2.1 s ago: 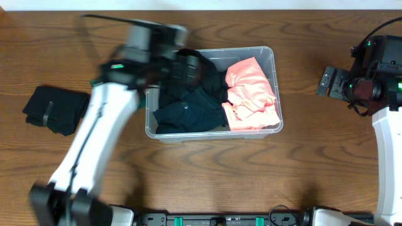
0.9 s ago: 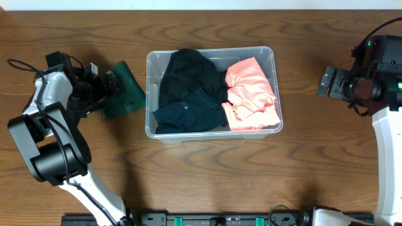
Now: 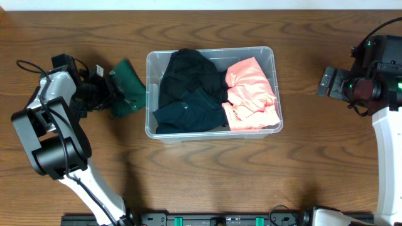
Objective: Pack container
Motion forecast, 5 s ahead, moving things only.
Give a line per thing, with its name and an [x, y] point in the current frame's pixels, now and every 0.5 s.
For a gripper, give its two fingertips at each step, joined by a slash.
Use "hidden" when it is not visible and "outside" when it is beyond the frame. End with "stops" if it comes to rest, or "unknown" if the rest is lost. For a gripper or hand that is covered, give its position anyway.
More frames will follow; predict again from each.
folded green garment: [127, 89] [158, 88] [189, 88] [215, 92] stops
folded black garment with tape: [57, 110] [57, 110] [57, 110] [57, 110] hidden hidden [57, 110] [64, 106] [74, 101] [115, 95] [163, 87]
robot's left gripper: [118, 99]/[122, 96] [109, 78]/[110, 78] [160, 66]/[162, 66] [209, 96]/[210, 96] [180, 86]/[206, 91] [70, 75]/[106, 67] [19, 123]/[42, 101] [46, 126]/[62, 105] [68, 106]/[70, 104] [85, 67]/[88, 66] [161, 87]/[164, 87]

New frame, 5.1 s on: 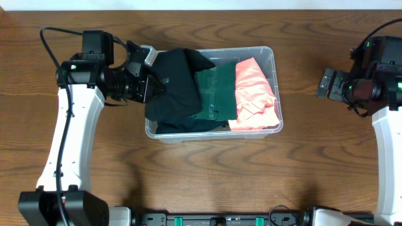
folded black garment with tape: [173, 86] [172, 94] stops
robot's left gripper: [160, 88]/[163, 88] [163, 96]/[167, 97] [150, 58]/[174, 71] [166, 89]/[170, 90] [165, 105]/[169, 106] [145, 87]/[170, 93] [88, 77]/[122, 74] [83, 81]/[117, 76] [80, 114]/[119, 110] [87, 131]/[125, 128] [87, 131]/[125, 128]
robot's right gripper: [322, 85]/[358, 95] [322, 85]/[358, 95] [322, 85]/[358, 95] [322, 85]/[358, 95] [322, 85]/[358, 95] [319, 82]/[355, 91] [284, 55]/[319, 54] [285, 64]/[321, 62] [299, 104]/[338, 102] [303, 140]/[340, 144] [301, 158]/[337, 162]

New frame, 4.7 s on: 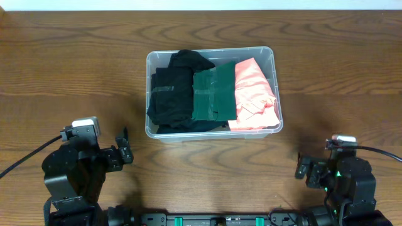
robot's left gripper: [87, 131]/[125, 128] [87, 131]/[125, 128] [87, 131]/[125, 128] [87, 131]/[125, 128] [87, 131]/[125, 128] [87, 131]/[125, 128] [87, 131]/[125, 128] [87, 131]/[125, 128] [87, 131]/[125, 128] [92, 130]/[130, 129] [97, 143]/[134, 142]
robot's right gripper: [301, 152]/[338, 156] [301, 158]/[337, 162] [310, 161]/[347, 165] [297, 131]/[330, 134] [287, 129]/[323, 124] [285, 128]/[320, 123] [293, 127]/[329, 124] stops

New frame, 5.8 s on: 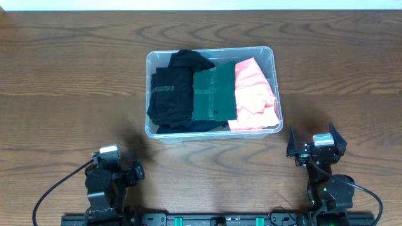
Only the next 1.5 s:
robot's left gripper: [103, 155]/[135, 151] [97, 129]/[131, 126] stops

